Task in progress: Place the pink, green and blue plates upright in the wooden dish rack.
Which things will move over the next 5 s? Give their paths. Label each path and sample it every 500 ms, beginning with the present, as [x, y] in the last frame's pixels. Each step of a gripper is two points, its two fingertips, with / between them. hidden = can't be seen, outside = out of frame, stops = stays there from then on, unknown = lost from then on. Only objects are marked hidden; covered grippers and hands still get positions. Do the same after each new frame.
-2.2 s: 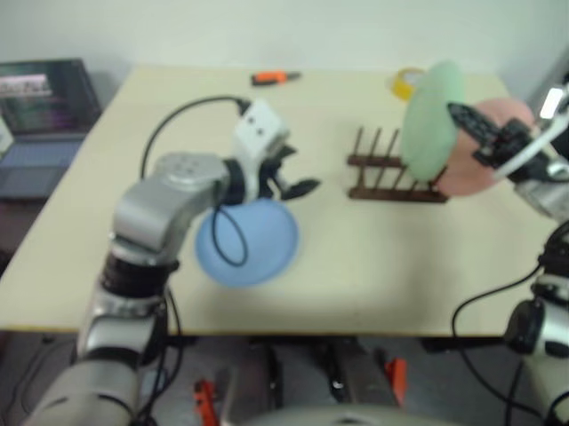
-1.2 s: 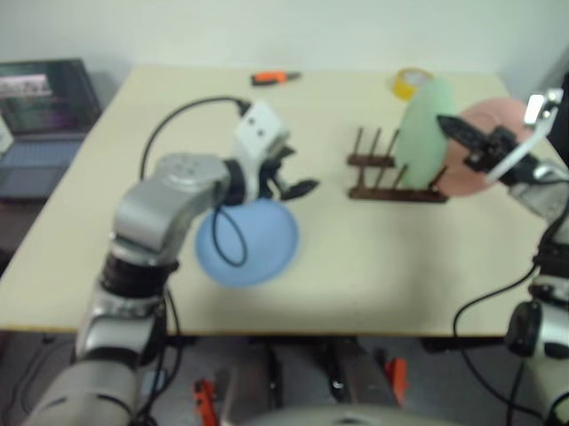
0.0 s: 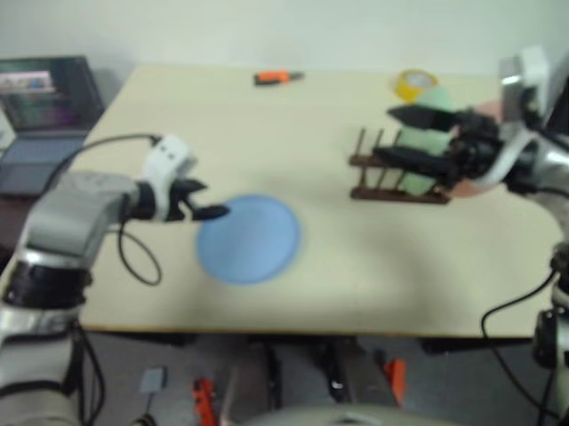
blue plate: [247, 241] [247, 241] [252, 227] [260, 165] [257, 139] [255, 145] [256, 150] [258, 152] [307, 108] [356, 64] [366, 82]
left gripper: [231, 209]/[209, 185] [239, 231]/[216, 211] [229, 207]/[224, 204] [224, 137]/[221, 134] [218, 110]/[215, 107] [216, 116]/[213, 113] [220, 109]/[202, 98] [203, 82]/[169, 56] [232, 133]/[207, 105] [261, 185]/[245, 154] [268, 199]/[254, 168]
right gripper: [372, 152]/[386, 111] [324, 209]/[339, 170] [308, 221]/[321, 180] [282, 217]/[293, 178] [260, 195]/[269, 168] [268, 191]/[270, 186] [269, 190]/[271, 186] [270, 186]/[273, 183] [310, 141]/[314, 138] [350, 95]/[355, 92] [359, 111]/[363, 108]

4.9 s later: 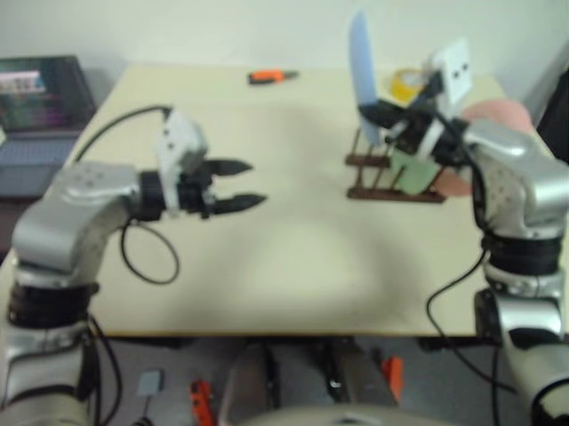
blue plate: [364, 78] [376, 98] [380, 100] [377, 103] [375, 106] [376, 112] [378, 132] [378, 137] stops
left gripper: [269, 198]/[254, 167] [267, 203]/[252, 173] [267, 203]/[252, 173] [266, 203]/[252, 173] [266, 203]/[251, 173] [267, 206]/[252, 176] [266, 207]/[252, 177] [266, 207]/[252, 177] [272, 202]/[258, 170] [298, 186]/[286, 152] [331, 188]/[319, 154]
right gripper: [357, 108]/[362, 106] [365, 121]/[369, 118] [367, 122]/[372, 119] [367, 123]/[371, 120] [366, 124]/[371, 121] [369, 131]/[374, 128] [364, 144]/[391, 136] [363, 141]/[396, 128] [439, 85]/[474, 69] [507, 67]/[534, 54] [498, 94]/[520, 79]

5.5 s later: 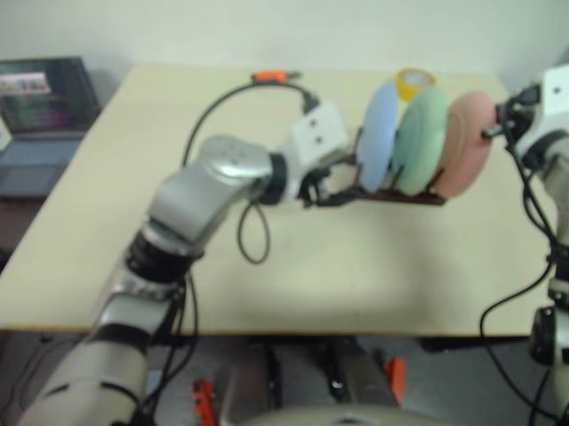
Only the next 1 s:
left gripper: [363, 191]/[352, 157] [310, 185]/[297, 154] [228, 209]/[209, 174]
right gripper: [489, 120]/[507, 105] outside [557, 184]/[567, 160]

